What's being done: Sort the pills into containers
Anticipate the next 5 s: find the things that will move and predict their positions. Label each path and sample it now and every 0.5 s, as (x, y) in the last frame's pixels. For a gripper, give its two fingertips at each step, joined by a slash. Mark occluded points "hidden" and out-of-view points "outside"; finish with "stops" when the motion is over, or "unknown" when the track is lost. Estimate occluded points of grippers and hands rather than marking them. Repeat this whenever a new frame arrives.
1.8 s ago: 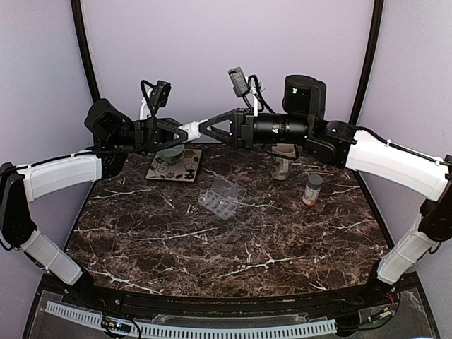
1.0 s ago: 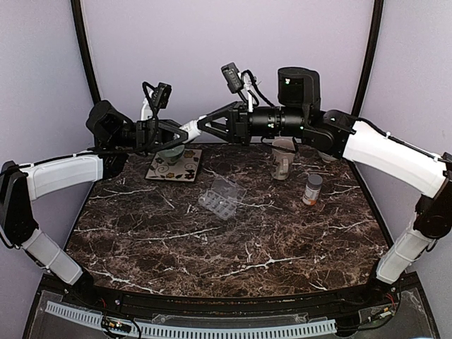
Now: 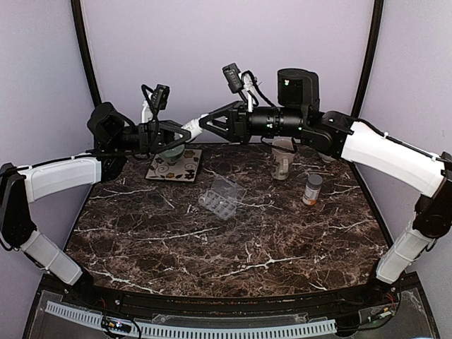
white pill bottle: (189, 131) (190, 132) (191, 133) (192, 133) (193, 133) (194, 139) (195, 151) (192, 164) (192, 176) (191, 183) (193, 187)
white bottle cap: (203, 121) (205, 122) (206, 124) (207, 122) (209, 121) (218, 121) (229, 124) (235, 130) (239, 134) (241, 134) (243, 133)
robot's left gripper: (195, 135)/(190, 137) (196, 137)/(191, 138) (196, 138)/(191, 139) (196, 139)/(191, 140) (197, 139)/(191, 140) (195, 137)/(190, 140) (196, 155)/(193, 158) (194, 168)/(192, 171) (193, 178)/(193, 181) (192, 186)/(192, 188) (193, 189)/(194, 192)
robot's right gripper: (201, 122)/(206, 118) (202, 123)/(207, 120) (204, 124)/(207, 121) (205, 123)/(208, 121) (207, 122)/(210, 120) (212, 123)/(215, 121) (225, 125)/(229, 123) (231, 132)/(236, 130) (235, 135)/(240, 133) (237, 135)/(241, 132) (238, 134)/(243, 132)

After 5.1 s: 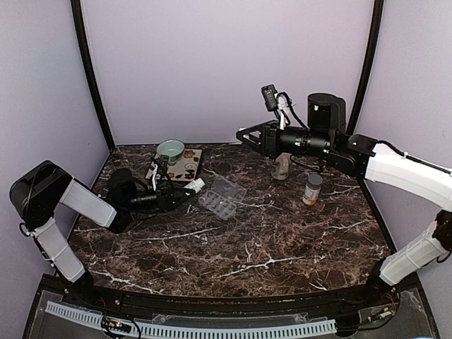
white pill bottle: (193, 188) (193, 192) (196, 193) (196, 195) (197, 196) (197, 199) (196, 200) (197, 199) (197, 201) stops
robot's left gripper: (193, 190)/(194, 192) (192, 195)/(194, 197) (195, 195)/(197, 197) (195, 197)/(197, 199) (196, 199)/(198, 201) (196, 201)/(199, 203) (196, 202)/(199, 204) (196, 201)/(199, 202) (196, 203)/(199, 205) (198, 204)/(202, 206) (198, 205)/(202, 207)

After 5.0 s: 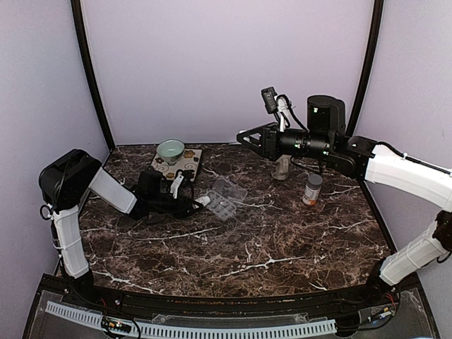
white pill bottle: (200, 203) (200, 203) (199, 203) (199, 202) (199, 201) (198, 201) (198, 202) (198, 201) (200, 200) (200, 189) (201, 172)
robot's left gripper: (198, 205)/(202, 207) (198, 205)/(202, 207) (197, 205)/(201, 207) (197, 204)/(201, 207) (197, 203)/(201, 205) (196, 204)/(200, 207) (195, 203)/(200, 206) (196, 204)/(200, 207) (198, 202)/(202, 205) (200, 192)/(202, 194) (200, 176)/(201, 178)

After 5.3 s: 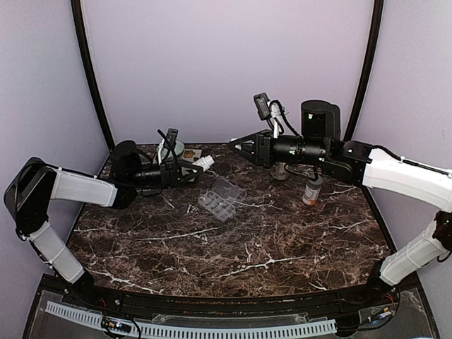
white bottle cap: (235, 143) (228, 144) (223, 148) (219, 152) (217, 153) (215, 150) (215, 149) (216, 150) stops
robot's right gripper: (230, 145)/(234, 143) (222, 145)/(227, 143) (216, 151)/(221, 149) (213, 154)/(218, 153) (212, 155)/(216, 153) (209, 152)/(214, 150) (209, 152)/(213, 150) (211, 153)/(216, 151) stops

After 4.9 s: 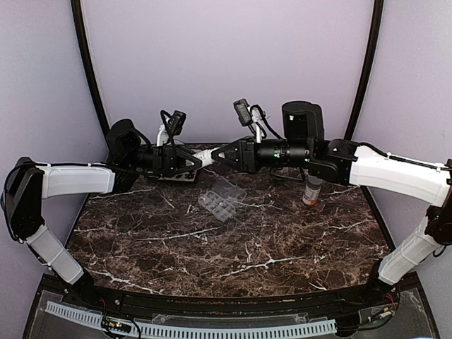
white pill bottle: (202, 159) (201, 159) (201, 158) (202, 154) (203, 151) (204, 148) (205, 146) (206, 144) (205, 142) stops
white bottle cap: (218, 153) (217, 152) (217, 151) (218, 145) (218, 142) (219, 139) (220, 136) (220, 134) (219, 132) stops
robot's left gripper: (206, 163)/(201, 165) (206, 163)/(200, 165) (206, 162)/(201, 164) (207, 158)/(202, 160) (208, 154)/(203, 156) (209, 152)/(203, 154) (210, 149)/(204, 151) (211, 148)/(206, 150) (211, 144)/(206, 147) stops
robot's right gripper: (213, 155)/(217, 153) (212, 154)/(216, 152) (211, 153)/(216, 151) (211, 147)/(215, 146) (211, 142)/(215, 141) (212, 141)/(216, 140) (213, 138)/(217, 137) (212, 135)/(217, 134) (211, 131)/(216, 131) (211, 129)/(215, 130) (212, 127)/(216, 129)

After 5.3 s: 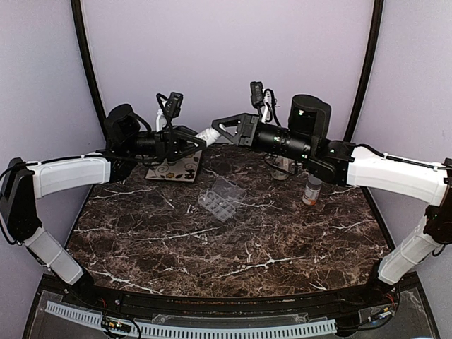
white pill bottle: (206, 138) (206, 139) (207, 139) (207, 139) (207, 139) (206, 138) (206, 137) (205, 135) (204, 132) stops
robot's left gripper: (209, 142)/(206, 145) (209, 142)/(206, 145) (211, 142)/(207, 145) (211, 142)/(207, 145) (210, 142)/(207, 145) (210, 141)/(207, 144) (210, 141)/(207, 144) (210, 138)/(206, 141) (209, 135)/(206, 139) (207, 132)/(205, 135) (204, 132)/(203, 136)
robot's right gripper: (212, 126)/(216, 129) (213, 126)/(216, 129) (215, 128)/(219, 130) (215, 129)/(219, 131) (215, 129)/(219, 131) (212, 129)/(217, 131) (211, 129)/(216, 131) (211, 125)/(216, 127) (211, 121)/(215, 125) (208, 118)/(212, 122) (206, 119)/(210, 123)

